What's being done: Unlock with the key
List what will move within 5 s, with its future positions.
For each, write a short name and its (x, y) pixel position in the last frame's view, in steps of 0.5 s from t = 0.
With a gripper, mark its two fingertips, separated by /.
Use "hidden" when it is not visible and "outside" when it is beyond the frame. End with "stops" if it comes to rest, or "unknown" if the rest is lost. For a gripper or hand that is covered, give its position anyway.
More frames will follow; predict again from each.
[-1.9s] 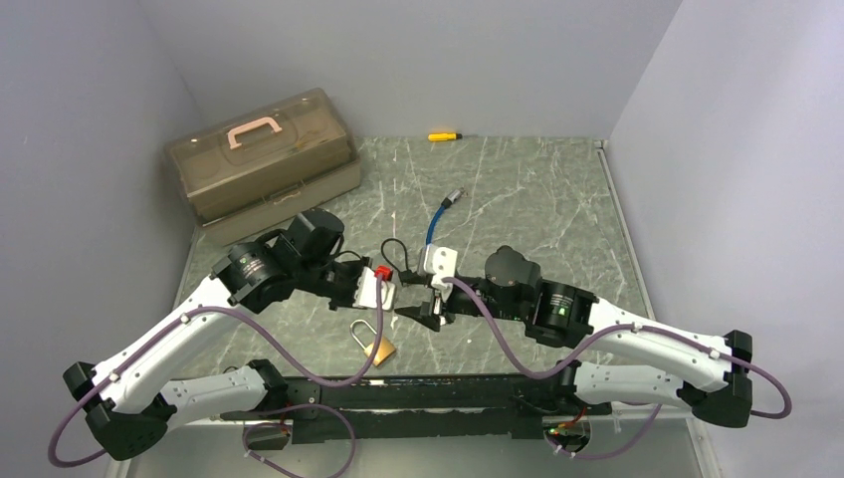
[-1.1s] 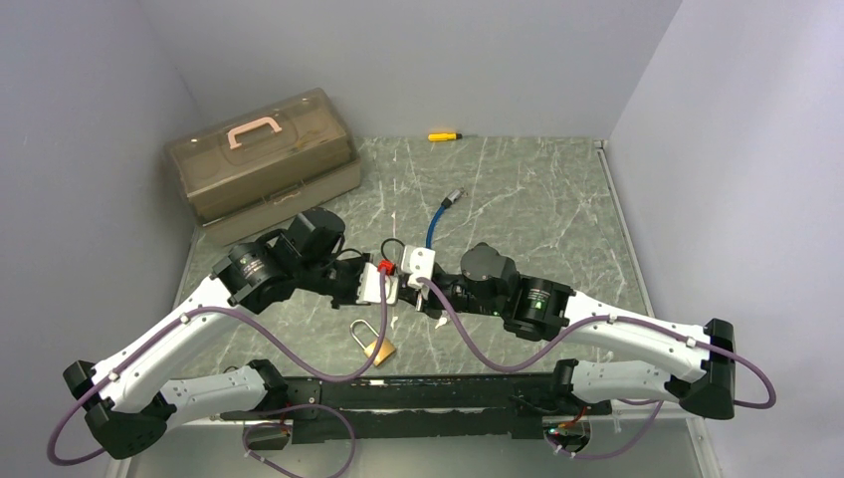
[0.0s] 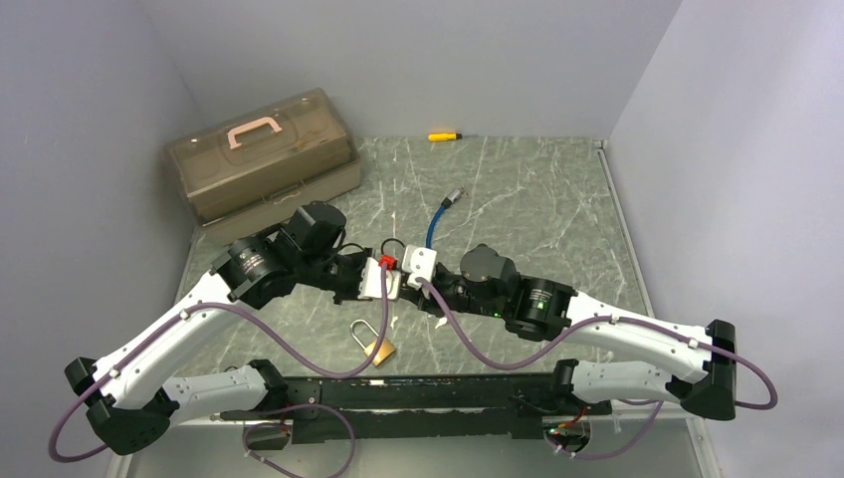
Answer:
small silver key: hidden hidden hidden hidden hidden hidden hidden hidden (417, 282) (438, 272) (448, 275)
robot's left gripper: (388, 290)/(388, 290) (389, 292)/(389, 292) (388, 292)/(388, 292) (390, 292)/(390, 292) (389, 292)/(389, 292) (388, 293)/(388, 293) (389, 292)/(389, 292) (392, 288)/(391, 295) (388, 277)/(378, 326) (380, 333)/(352, 365) (392, 333)/(363, 360)
robot's right gripper: (396, 292)/(398, 284) (398, 292)/(402, 277) (397, 291)/(399, 283) (401, 293)/(404, 280) (400, 292)/(404, 277) (396, 292)/(396, 291) (397, 292)/(398, 287) (405, 293)/(405, 292) (420, 281)/(421, 280) (439, 272)/(440, 271) (452, 275)/(453, 274)

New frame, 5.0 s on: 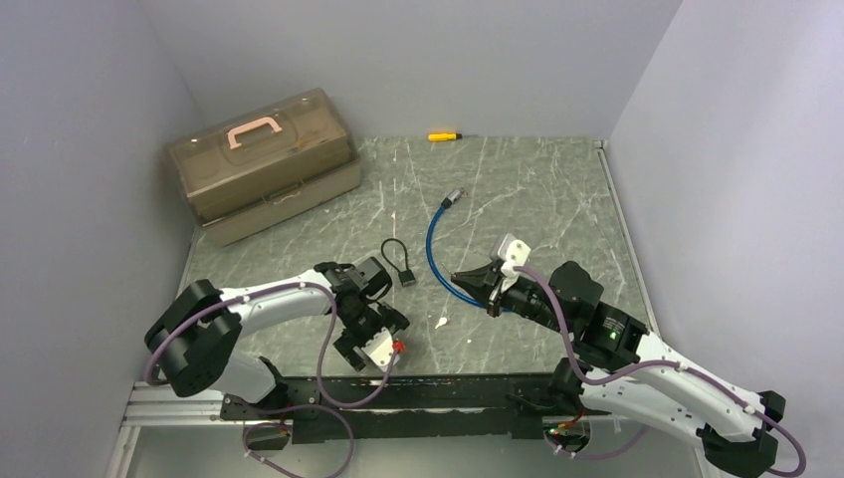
brass padlock: hidden hidden hidden hidden (374, 305) (372, 306) (367, 303) (371, 293) (371, 260) (351, 230) (347, 233)
small silver key: (448, 276) (449, 275) (450, 272) (452, 270) (458, 275) (453, 281) (457, 278) (457, 276) (442, 276) (416, 254) (402, 257)
robot's left gripper: (393, 333)/(363, 360) (391, 339)/(367, 360) (390, 344)/(370, 359) (397, 310)/(380, 329) (385, 304)/(369, 330) (387, 300)/(371, 326) (382, 295)/(367, 319) (387, 292)/(372, 314) (384, 259)/(372, 278) (366, 227)/(363, 242) (357, 229)/(355, 244)
robot's right gripper: (453, 275)/(453, 274) (452, 273)/(453, 272) (452, 272)/(453, 271) (457, 268)/(457, 267) (466, 273)/(466, 272) (457, 283)/(457, 282) (460, 279)/(460, 278) (460, 276)/(460, 275) (445, 277)/(446, 276) (419, 252)/(419, 251) (407, 258)/(407, 257)

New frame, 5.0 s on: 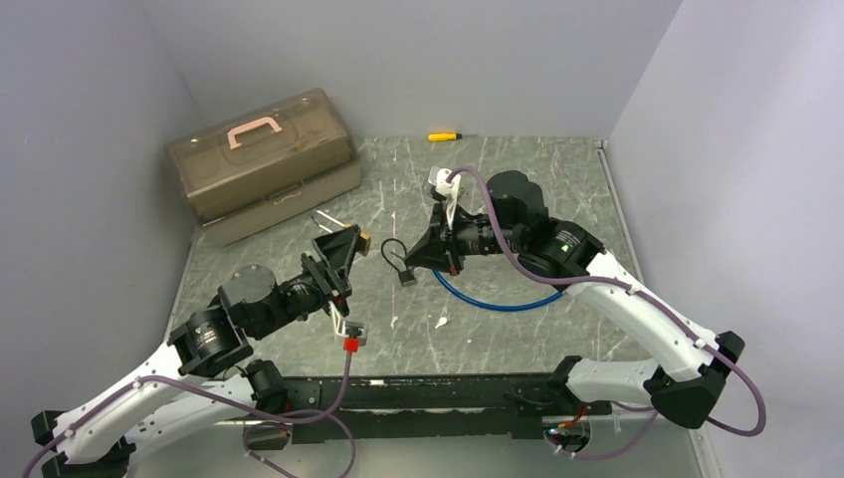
small silver key: (401, 257) (393, 256) (385, 257) stops
robot's right gripper: (405, 259)/(406, 258) (398, 256)/(398, 255) (391, 259)/(391, 258) stops

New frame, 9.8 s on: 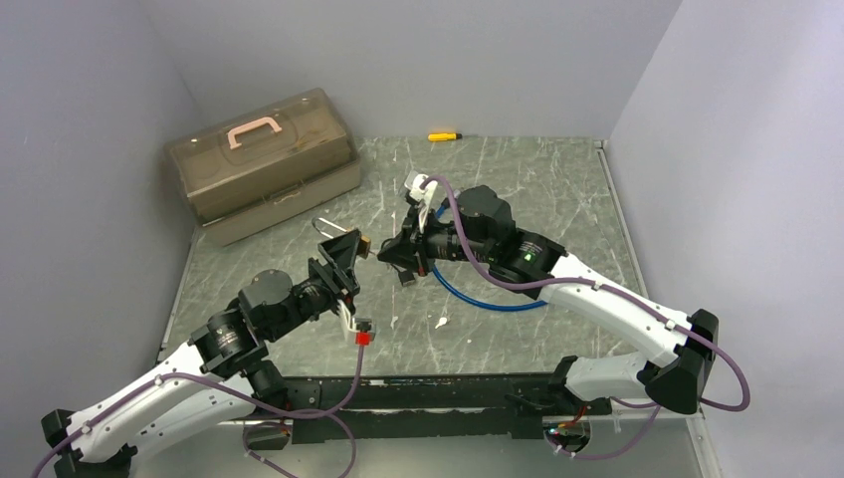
brass padlock: (348, 238) (347, 238) (348, 241) (354, 245) (375, 266) (381, 267) (384, 262) (381, 252) stops
small silver key: (373, 254) (371, 250) (375, 254) (387, 255) (441, 259) (435, 265) (426, 269) (418, 269) (412, 268) (407, 267) (404, 265)
robot's left gripper: (360, 234)/(357, 250) (359, 234)/(357, 250) (356, 234)/(359, 253) (359, 234)/(363, 255) (381, 256)/(383, 280) (391, 265)/(394, 287) (388, 250)/(392, 272) (387, 242)/(392, 264) stops
robot's right gripper: (378, 255)/(379, 254) (372, 251)/(373, 250) (378, 253)/(379, 253) (385, 252)/(386, 251) (445, 257)/(445, 256) (438, 265)/(439, 264) (432, 271)/(432, 269) (423, 268)/(423, 267) (416, 266)/(416, 265) stops

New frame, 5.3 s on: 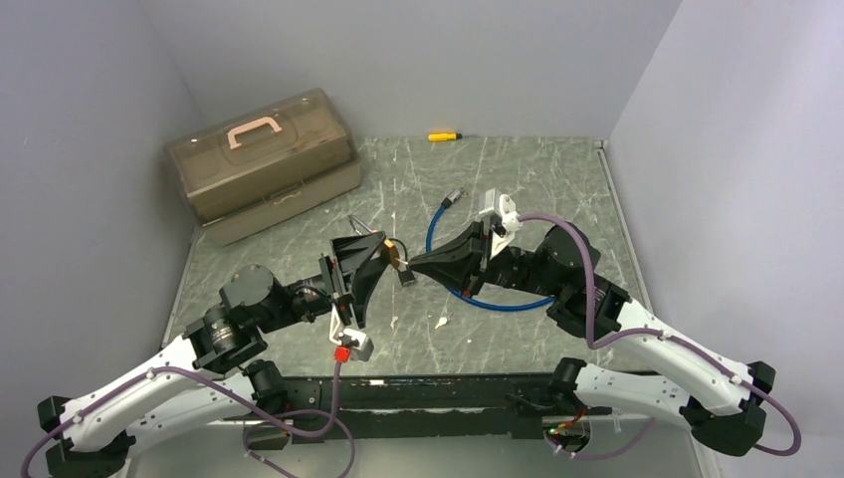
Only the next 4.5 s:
brass padlock: (377, 244) (373, 238) (372, 236) (370, 232) (371, 230) (368, 227) (365, 226) (369, 233) (368, 234) (361, 235)
small silver key: (404, 263) (398, 254) (397, 251) (395, 247) (394, 245) (388, 241) (387, 240) (394, 244) hidden hidden
robot's left gripper: (386, 238)/(390, 257) (382, 233)/(386, 251) (381, 231)/(385, 248) (378, 225)/(383, 242) (379, 225)/(384, 242) (381, 224)/(384, 240) (374, 223)/(378, 240) (376, 229)/(380, 246) stops
robot's right gripper: (410, 260)/(410, 259) (403, 250)/(403, 249) (401, 248)/(401, 247) (401, 246)/(401, 245) (399, 245)/(400, 244) (394, 242)/(395, 242) (384, 244)/(390, 232) (390, 245)/(404, 216) (368, 258)/(378, 235) (372, 240)/(374, 238)

